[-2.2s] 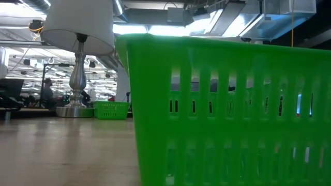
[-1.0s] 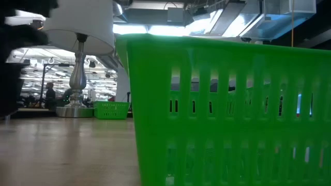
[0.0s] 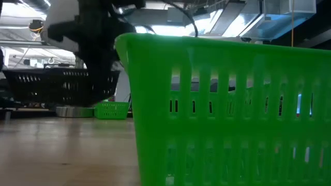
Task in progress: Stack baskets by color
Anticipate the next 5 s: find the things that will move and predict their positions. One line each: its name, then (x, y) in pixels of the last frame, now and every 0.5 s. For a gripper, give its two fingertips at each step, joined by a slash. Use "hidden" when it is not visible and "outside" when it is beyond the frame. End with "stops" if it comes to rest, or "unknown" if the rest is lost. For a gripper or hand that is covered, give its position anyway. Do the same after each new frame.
black plastic basket: (63, 87) (65, 99) (68, 112) stops
robot's left gripper: (100, 90)/(100, 90) (100, 110)/(100, 110) (105, 112)/(101, 112) (108, 102)/(104, 102) (121, 47)/(118, 45) (112, 5)/(110, 2) outside outside outside outside outside
robot's right gripper: outside outside outside outside outside (219, 3)/(213, 9) (218, 36)/(215, 37) (216, 42)/(209, 47) (213, 82)/(204, 85) (202, 84)/(194, 88) (199, 94)/(189, 97)

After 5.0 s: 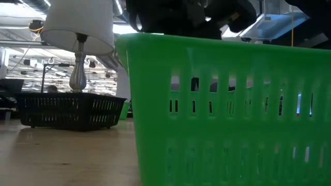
black plastic basket: (70, 112) (70, 112) (70, 112) (70, 112) (70, 112) (70, 112) (70, 112) (73, 111) (78, 111) (83, 111) (108, 111)
black plastic basket: hidden hidden hidden hidden hidden (139, 60) (96, 43) (97, 55) (96, 52) (99, 60) (114, 76)
robot's right gripper: (199, 94)/(189, 97) (198, 102)/(189, 104) (184, 89)/(178, 90) (192, 108)/(186, 108) (177, 112)/(176, 112) (102, 29)/(102, 30) (72, 21)/(72, 21) (74, 45)/(74, 45) (77, 46)/(77, 46) (77, 51)/(77, 51) (96, 76)/(96, 76)

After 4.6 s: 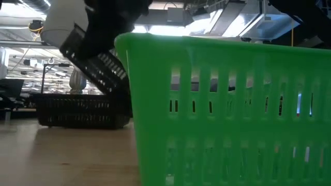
black plastic basket: (84, 111) (114, 112) (120, 111) stops
black plastic basket: (101, 65) (117, 79) (119, 108) stops
robot's right gripper: (80, 59)/(80, 59) (98, 77)/(99, 78) (98, 72)/(100, 74) (129, 10)/(128, 15) outside outside outside outside outside outside outside

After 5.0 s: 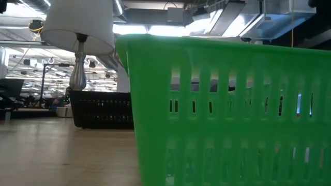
black plastic basket: (120, 111) (120, 111) (120, 111) (120, 111) (120, 111) (120, 111) (132, 112) (143, 112) stops
black plastic basket: (119, 108) (119, 108) (119, 108) (119, 108) (119, 108) (119, 108) (131, 108) (143, 108) stops
black plastic basket: hidden hidden (282, 20) (168, 2) (115, 23) (109, 60) (127, 67) (146, 73) (150, 67) (150, 63) (144, 79)
robot's right gripper: outside outside (253, 13)/(252, 13) (170, 6)/(170, 6) (139, 38)/(140, 38) (138, 68)/(139, 69) (153, 83)/(153, 84) (176, 76)/(176, 76) (171, 60)/(172, 60) (172, 62)/(173, 63) (168, 75)/(168, 75)

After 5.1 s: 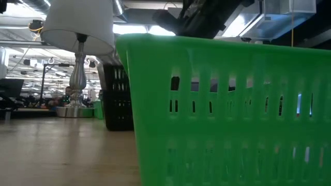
black plastic basket: (146, 112) (138, 112) (131, 113) (129, 112) stops
black plastic basket: (146, 108) (138, 109) (131, 109) (129, 109) stops
black plastic basket: (143, 83) (136, 89) (130, 99) (129, 99) (128, 99) (128, 99) (128, 99) (128, 99) (128, 99) (127, 100) (127, 103)
robot's right gripper: (167, 76)/(167, 77) (162, 84)/(165, 86) (158, 82)/(162, 85) (156, 66)/(159, 69) (158, 27)/(160, 30) outside outside outside (198, 60)/(187, 67) (156, 60)/(156, 60) (154, 87)/(154, 85)

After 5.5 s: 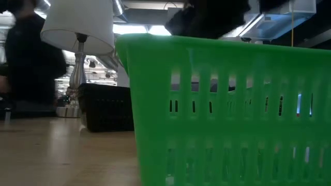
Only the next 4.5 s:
green plastic basket: (235, 113) (235, 113) (235, 113) (228, 115) (181, 61) (144, 22) (137, 21) (137, 21) (136, 20) (133, 18)
robot's right gripper: (175, 63)/(166, 66) (183, 93)/(174, 93) (186, 118)/(177, 115) (174, 112)/(174, 112) (155, 48)/(155, 48) (142, 8)/(142, 8) (146, 21)/(146, 21) (154, 10)/(154, 10) (152, 6)/(152, 6) outside

